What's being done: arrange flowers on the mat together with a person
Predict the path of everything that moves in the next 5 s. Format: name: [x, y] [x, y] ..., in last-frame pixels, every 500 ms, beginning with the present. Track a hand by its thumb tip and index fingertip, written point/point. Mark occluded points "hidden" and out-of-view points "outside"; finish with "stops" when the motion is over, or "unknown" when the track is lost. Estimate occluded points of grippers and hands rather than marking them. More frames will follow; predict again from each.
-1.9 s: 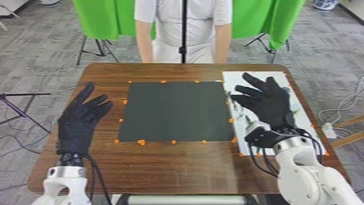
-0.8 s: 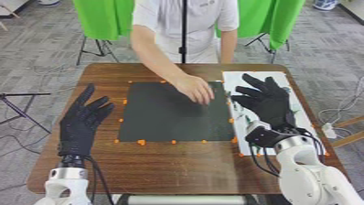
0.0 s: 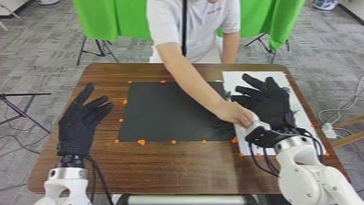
green leafy sprig: [245, 122] [176, 94] [148, 114] [146, 123] stops
right robot hand: [270, 78]/[244, 75] [271, 79]/[245, 76] [270, 82]/[247, 78] [268, 83]/[245, 79] [270, 85]/[247, 80] [275, 87]/[253, 82] [289, 91]/[271, 91] [297, 99]/[284, 102] [299, 113]/[289, 115] [300, 127]/[294, 129] [301, 133]/[298, 135]
human hand: [252, 120]/[247, 126] [177, 84]/[173, 92] [151, 105]/[147, 112] [148, 115]/[145, 123] [147, 87]/[143, 95] [151, 52]/[145, 61] outside outside outside outside outside

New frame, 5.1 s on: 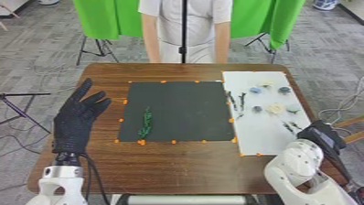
branched sprig with buds: [293, 130] [280, 101] [191, 93] [172, 113] [169, 120] [166, 126] [167, 127] stops
left robot hand: [72, 99]/[89, 80] [65, 97]/[83, 79] [65, 97]/[82, 79] [69, 94]/[87, 74] [69, 93]/[88, 73] [70, 92]/[89, 72] [69, 94]/[87, 75] [67, 96]/[85, 78] [67, 96]/[85, 77] [66, 96]/[84, 77] [64, 102]/[82, 83]
right robot hand: [301, 132]/[298, 135] [290, 105]/[285, 108] [205, 85]/[200, 95] [181, 102]/[177, 112] [177, 108]/[174, 117] [174, 114]/[170, 123] [179, 116]/[175, 126] [186, 118]/[182, 128] [181, 119]/[178, 131] [180, 120]/[175, 132] [213, 89]/[201, 99]

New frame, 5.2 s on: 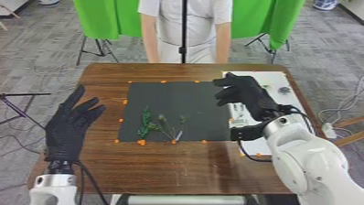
dark forked sprig: [236, 104] [236, 104] [236, 104] [226, 109] [215, 114] [208, 118] [205, 121] [204, 124] stops
small gray-blue flower: hidden hidden hidden hidden hidden hidden hidden hidden [257, 109] [257, 109] [243, 109]
left robot hand: [63, 105]/[82, 87] [65, 108]/[82, 89] [66, 111]/[82, 91] [68, 111]/[84, 91] [70, 111]/[87, 91] [71, 110]/[88, 90] [70, 110]/[87, 90] [70, 110]/[87, 89] [68, 108]/[85, 88] [67, 106]/[84, 86] [66, 103]/[83, 83]
right robot hand: [229, 74]/[214, 82] [249, 81]/[230, 84] [270, 88]/[245, 85] [269, 88]/[245, 86] [269, 88]/[245, 86] [269, 89]/[246, 87] [268, 92]/[250, 89] [268, 95]/[253, 92] [269, 95]/[256, 98] [264, 101]/[254, 104] [245, 105]/[238, 108]
human hand: outside outside [155, 56]/[152, 62] [175, 77]/[171, 82] [195, 97]/[190, 102] [197, 98]/[193, 103] [173, 69]/[169, 74] [154, 45]/[150, 52] outside outside outside

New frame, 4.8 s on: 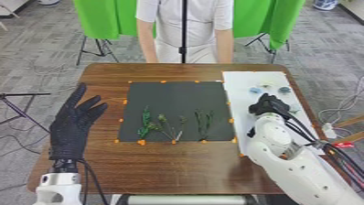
small gray-blue flower: [257, 109] [222, 108] [187, 106] [161, 110] [141, 118] [133, 121] [134, 122] stops
left robot hand: [67, 105]/[83, 84] [66, 101]/[83, 80] [65, 97]/[83, 76] [67, 89]/[86, 67] [71, 77]/[91, 55] [68, 78]/[88, 55] [61, 86]/[80, 64] [54, 94]/[72, 72] [52, 100]/[69, 79] [54, 104]/[69, 84] [55, 108]/[69, 88]
right robot hand: [259, 105]/[251, 109] [225, 103]/[218, 108] [191, 102]/[186, 107] [164, 104]/[160, 110] [141, 110]/[138, 116] [136, 102]/[129, 110] [141, 84]/[128, 96] [147, 66]/[128, 82] [175, 63]/[154, 76] [218, 69]/[197, 75] [253, 75]/[232, 75]

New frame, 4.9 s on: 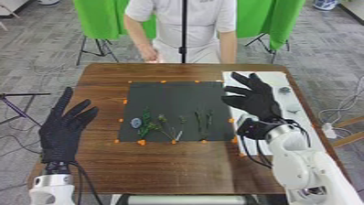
cream white flower: hidden hidden hidden [151, 93] [149, 98] [147, 101] stops
right robot hand: [253, 75]/[232, 74] [253, 77]/[233, 77] [256, 77]/[235, 77] [259, 77]/[238, 77] [261, 78]/[240, 77] [265, 78]/[249, 77] [286, 78]/[272, 77] [302, 84]/[289, 85] [297, 94]/[287, 98] [294, 100]/[286, 104] [286, 94]/[280, 99]
human hand: [159, 57]/[155, 62] [228, 82]/[225, 90] [208, 87]/[205, 95] [165, 86]/[163, 94] [143, 83]/[138, 91] [150, 68]/[145, 74] outside outside outside outside outside

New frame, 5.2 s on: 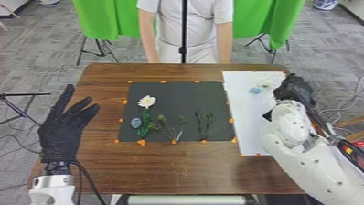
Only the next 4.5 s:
pale blue rose: hidden [202, 89] hidden hidden hidden hidden [160, 119] stops
left robot hand: [55, 106]/[71, 85] [47, 105]/[63, 84] [52, 99]/[67, 78] [53, 95]/[68, 74] [53, 96]/[69, 74] [52, 98]/[68, 77] [48, 101]/[64, 80] [45, 103]/[60, 82] [49, 109]/[63, 88] [51, 110]/[64, 89]
right robot hand: [282, 89]/[275, 94] [204, 80]/[199, 87] [160, 97]/[155, 102] [154, 106]/[150, 111] [156, 111]/[152, 115] [154, 106]/[149, 113] [192, 82]/[181, 85] [260, 51]/[240, 44] [271, 72]/[251, 67] [272, 79]/[253, 74]

